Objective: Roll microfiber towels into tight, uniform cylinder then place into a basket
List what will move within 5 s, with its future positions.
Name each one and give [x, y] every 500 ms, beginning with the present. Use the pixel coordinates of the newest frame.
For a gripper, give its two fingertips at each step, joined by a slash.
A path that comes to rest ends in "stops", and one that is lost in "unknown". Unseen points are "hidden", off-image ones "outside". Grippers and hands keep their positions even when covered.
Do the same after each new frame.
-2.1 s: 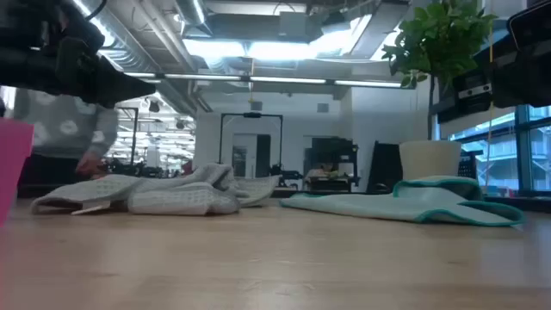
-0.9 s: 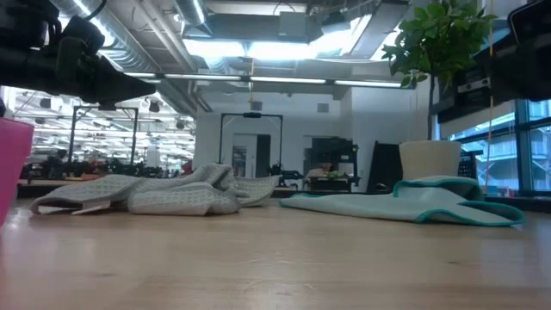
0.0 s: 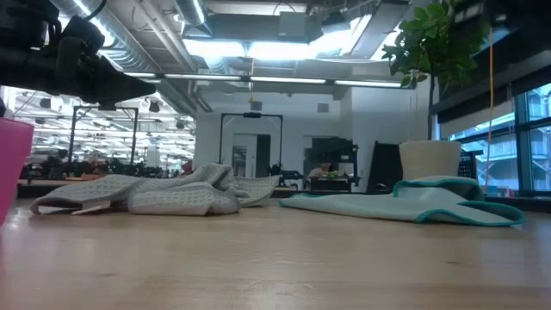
robot's right gripper: outside outside outside [445, 51]/[444, 51] [480, 103]/[480, 103] [482, 133]/[485, 138] [483, 153]/[496, 157] [489, 193]/[504, 195] [488, 211]/[503, 212] [487, 213]/[494, 212] [481, 211]/[482, 211]

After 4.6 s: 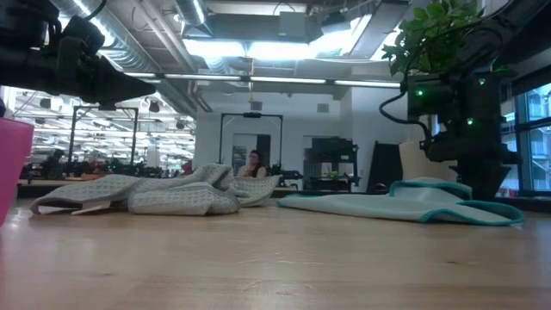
teal-edged microfiber towel: [413, 204] [413, 204] [412, 204] [409, 203] [400, 195] [397, 184] stops
robot's left gripper: [155, 90]/[155, 90] [155, 90]/[155, 90] [155, 90]/[155, 90] [155, 90]/[155, 90] [155, 90]/[155, 90] [155, 90]/[155, 90] [155, 90]/[155, 90] [156, 71]/[156, 71] [165, 41]/[165, 41] [217, 59]/[217, 59] [235, 85]/[235, 85]
robot's right gripper: [486, 212]/[489, 212] [481, 211]/[482, 211] [477, 208]/[477, 208] [462, 203]/[463, 203] [406, 148]/[406, 148] [404, 105]/[404, 105] [401, 103]/[401, 103] [402, 103]/[402, 103] [399, 103]/[399, 103] stops

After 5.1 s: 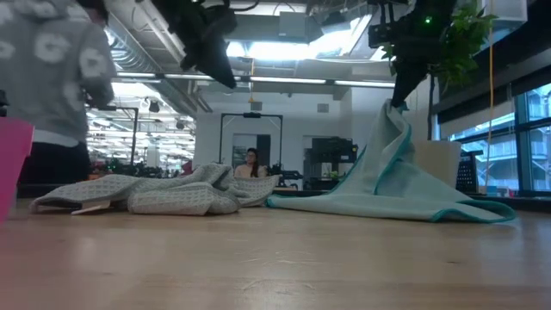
teal-edged microfiber towel: [394, 182] [393, 181] [393, 181] [393, 181] [392, 181] [392, 181] [394, 181] [396, 180] [398, 180] [424, 177] [451, 174]
robot's left gripper: [234, 87]/[235, 86] [239, 115]/[244, 113] [265, 147]/[270, 146] [267, 177]/[272, 176] [268, 181]/[272, 180] [257, 183]/[262, 182] [259, 173]/[263, 171] [248, 176]/[251, 175] [263, 179]/[265, 178] [285, 165]/[288, 164] [302, 155]/[304, 154]
robot's right gripper: [396, 102]/[396, 102] [393, 101]/[393, 101] [390, 100]/[390, 100] [390, 100]/[390, 100] [388, 99]/[388, 99] [387, 99]/[387, 99] [381, 97]/[381, 97] [379, 96]/[379, 96] [428, 101]/[428, 101] [486, 86]/[485, 87] [516, 76]/[515, 77]

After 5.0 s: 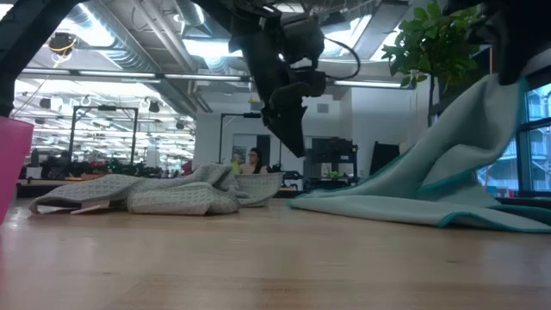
teal-edged microfiber towel: [451, 174] [464, 177] [476, 179] [489, 182] [496, 185] [497, 185] [497, 185] [495, 184] [493, 184] [490, 183] [481, 181]
robot's left gripper: [302, 155]/[304, 154] [353, 146]/[356, 145] [386, 176]/[390, 176] [348, 207]/[351, 207] [335, 221]/[338, 221] [343, 168]/[347, 168] [332, 176]/[336, 177] [330, 192]/[335, 194] [330, 204]/[333, 205] [326, 210]/[326, 210] [320, 191]/[320, 191]
robot's right gripper: [516, 76]/[515, 77] outside outside outside outside outside outside outside outside [548, 58]/[547, 59] [538, 61]/[537, 61]

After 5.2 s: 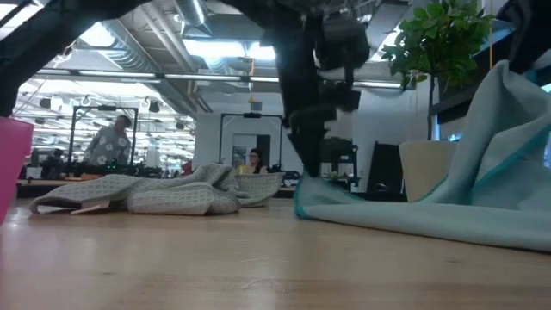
teal-edged microfiber towel: [474, 180] [413, 179] [366, 157] [361, 148] [357, 142] [333, 125] [327, 113] [334, 117] [346, 135] [359, 146] [372, 158]
robot's left gripper: [316, 173]/[316, 173] [293, 121]/[293, 121] [276, 60]/[276, 60] [275, 57]/[275, 57] [271, 52]/[271, 52] [257, 18]/[257, 18] [247, 13]/[247, 13] [256, 16]/[256, 16] [266, 34]/[266, 34] [258, 63]/[258, 63] [252, 68]/[252, 68]
robot's right gripper: [520, 66]/[520, 66] [483, 77]/[483, 77] [456, 55]/[456, 55] [430, 31]/[431, 31] [427, 21]/[428, 21] [419, 2]/[419, 2] [412, 13]/[412, 13] [411, 12]/[411, 12] [416, 30]/[416, 29] [452, 64]/[452, 64] [496, 91]/[495, 90]

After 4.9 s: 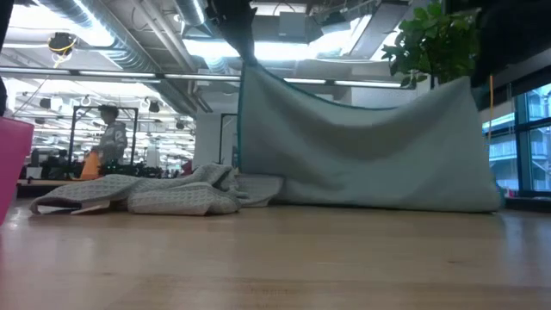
teal-edged microfiber towel: [368, 152] [380, 172] [387, 169] [383, 167] [380, 117] [356, 90] [354, 97] [343, 100] [355, 120] [369, 154] [376, 169]
robot's left gripper: [254, 64]/[254, 64] [243, 88]/[243, 88] [190, 104]/[190, 104] [191, 66]/[191, 66] outside outside outside [265, 15]/[265, 15] [269, 27]/[269, 27] [252, 66]/[252, 66] [231, 75]/[231, 75]
robot's right gripper: [480, 81]/[479, 81] [526, 107]/[526, 107] outside outside outside outside outside outside [428, 17]/[429, 17] [470, 79]/[470, 78] [534, 108]/[533, 108]

